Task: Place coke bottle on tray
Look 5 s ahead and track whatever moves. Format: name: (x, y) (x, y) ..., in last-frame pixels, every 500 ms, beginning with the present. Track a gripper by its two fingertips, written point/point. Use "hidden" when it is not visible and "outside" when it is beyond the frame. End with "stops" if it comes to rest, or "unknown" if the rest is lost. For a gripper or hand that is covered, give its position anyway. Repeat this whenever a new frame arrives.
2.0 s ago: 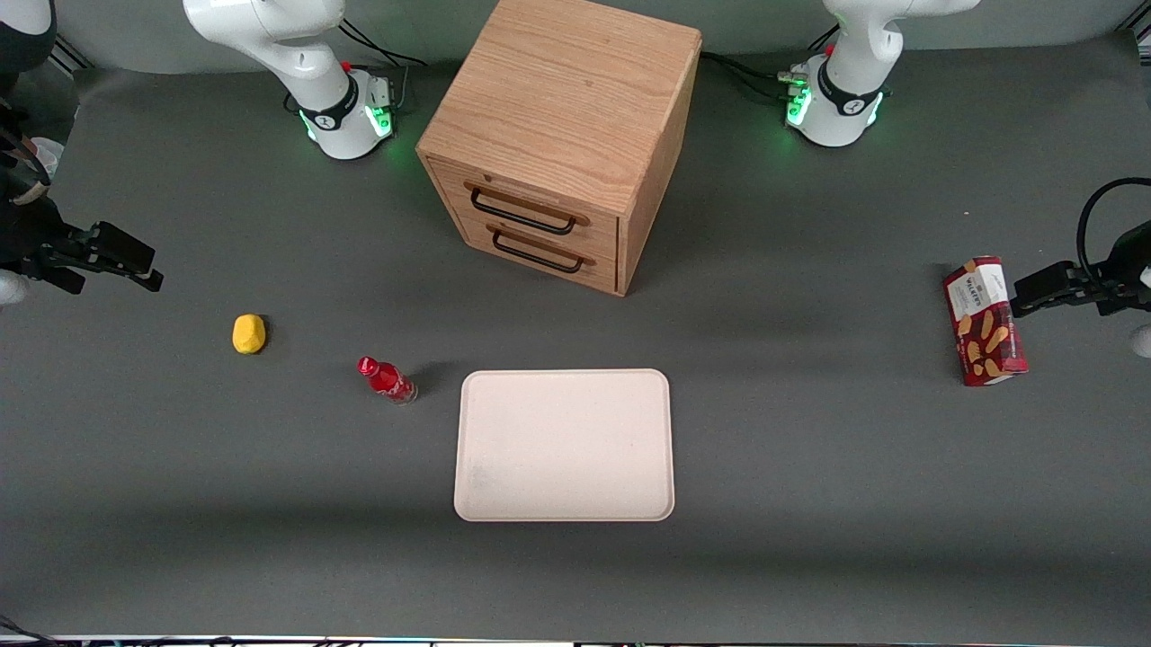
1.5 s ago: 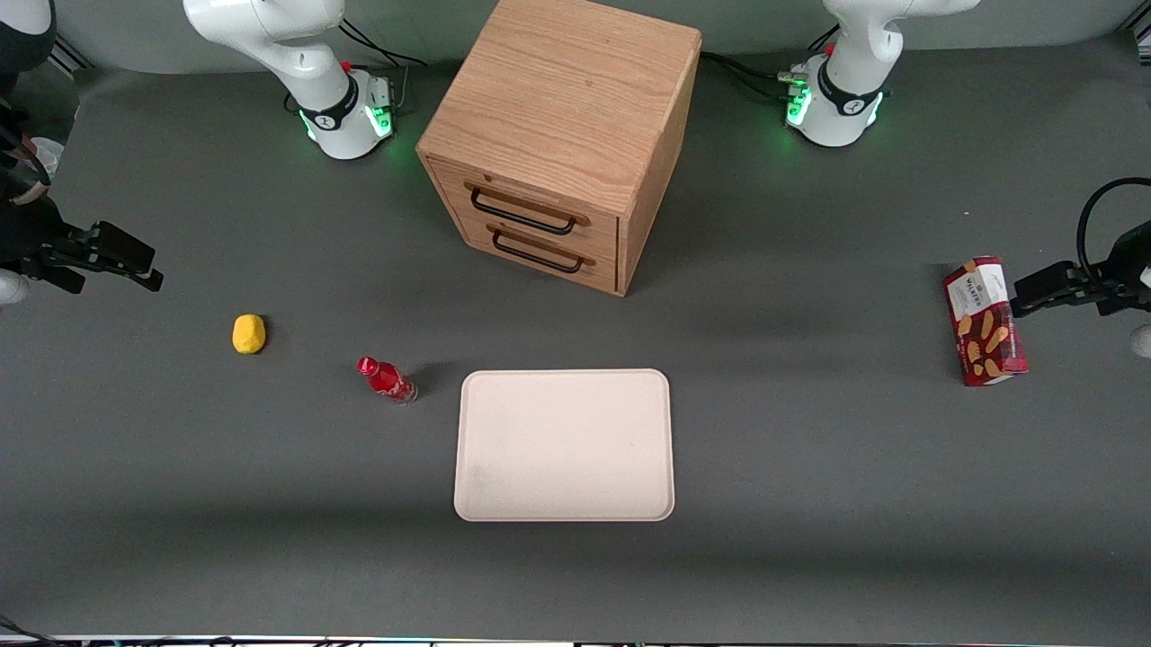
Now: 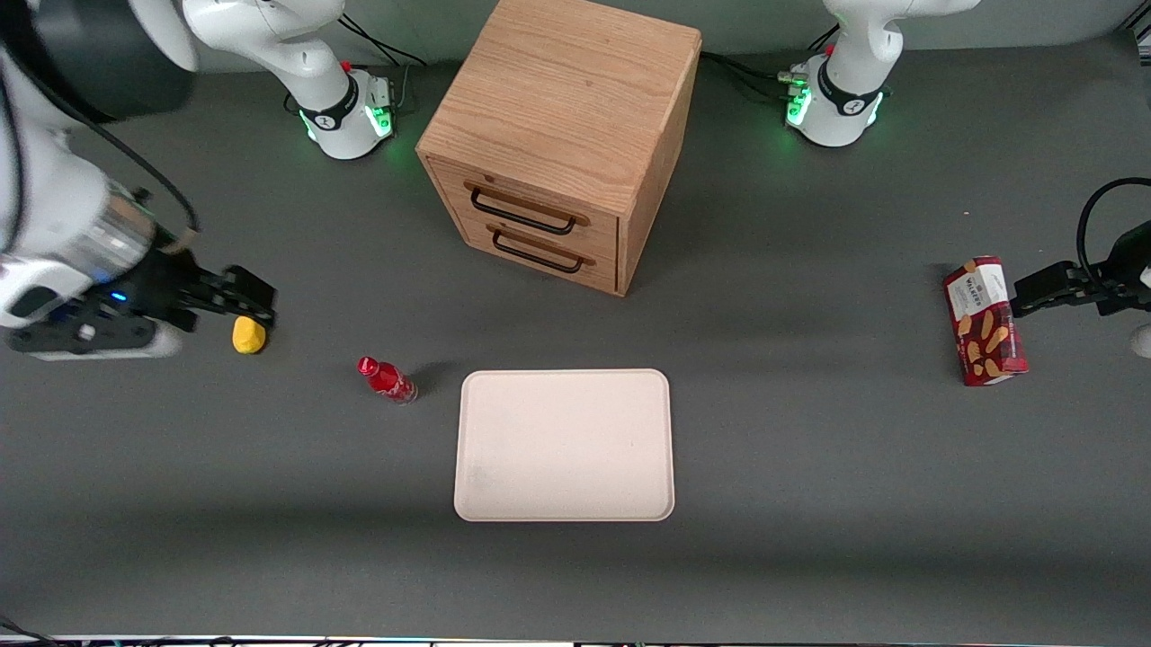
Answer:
red coke bottle: (387, 379) (387, 379) (387, 379) (387, 379) (387, 379) (387, 379) (387, 379) (388, 379) (366, 358) (325, 314) (359, 320)
gripper: (197, 325)/(270, 323) (266, 348)/(337, 346) (277, 341)/(345, 339) (309, 364)/(369, 362) (336, 373)/(389, 371) (339, 374)/(391, 372) (346, 378)/(375, 377) (355, 378)/(371, 378) (330, 362)/(347, 361) (275, 309)/(296, 309) (288, 323)/(309, 322)

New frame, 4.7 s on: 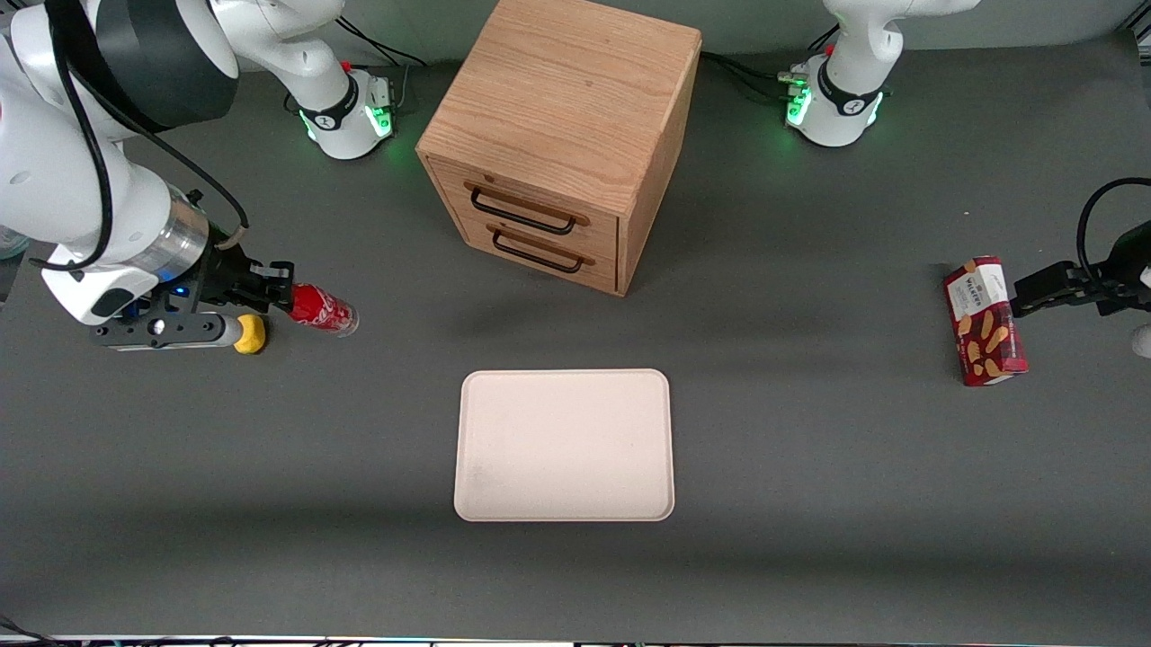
red coke bottle: (318, 307) (391, 330) (455, 349) (484, 379) (483, 413) (481, 434) (480, 453) stops
gripper: (269, 306)/(290, 305) (333, 335)/(353, 335) (423, 345)/(443, 348) (450, 375)/(469, 379) (458, 426)/(476, 430) (457, 449)/(474, 453) (447, 452)/(478, 459) (413, 425)/(472, 439) (341, 321)/(411, 334) (203, 280)/(280, 280) (155, 300)/(226, 296)

